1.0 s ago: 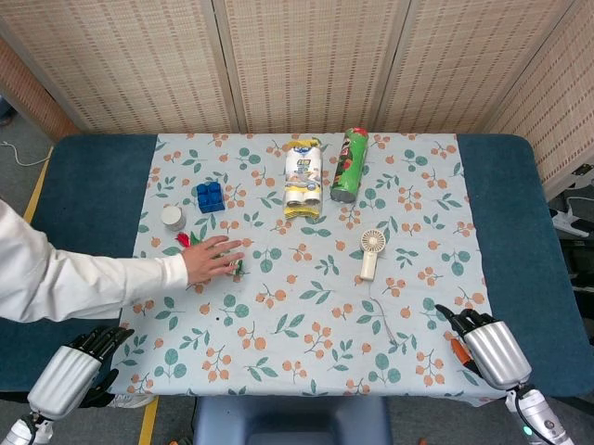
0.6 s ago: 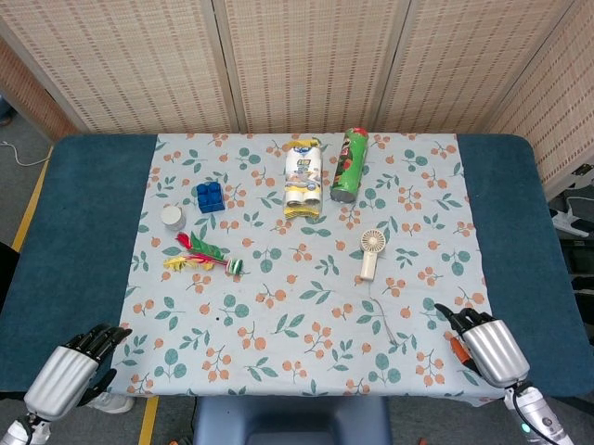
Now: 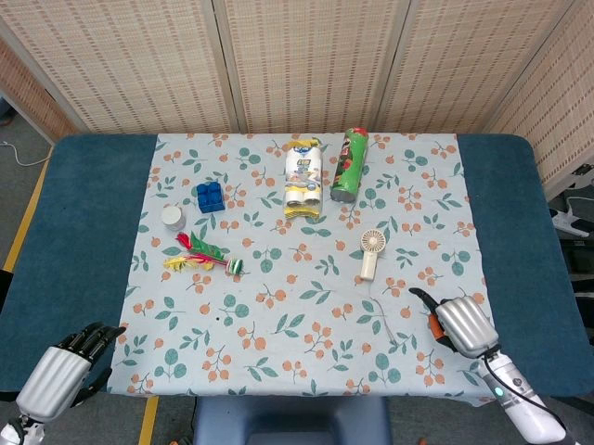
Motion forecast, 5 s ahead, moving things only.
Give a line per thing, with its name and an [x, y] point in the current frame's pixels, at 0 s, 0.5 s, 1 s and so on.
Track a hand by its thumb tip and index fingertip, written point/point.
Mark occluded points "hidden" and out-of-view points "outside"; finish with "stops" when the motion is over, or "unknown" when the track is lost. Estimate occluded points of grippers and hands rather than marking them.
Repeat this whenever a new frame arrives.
right robot hand: [431, 315]/[409, 289] [405, 297]/[386, 272] [391, 288]/[377, 261] [390, 284]/[378, 258] [388, 283]/[376, 257] stops

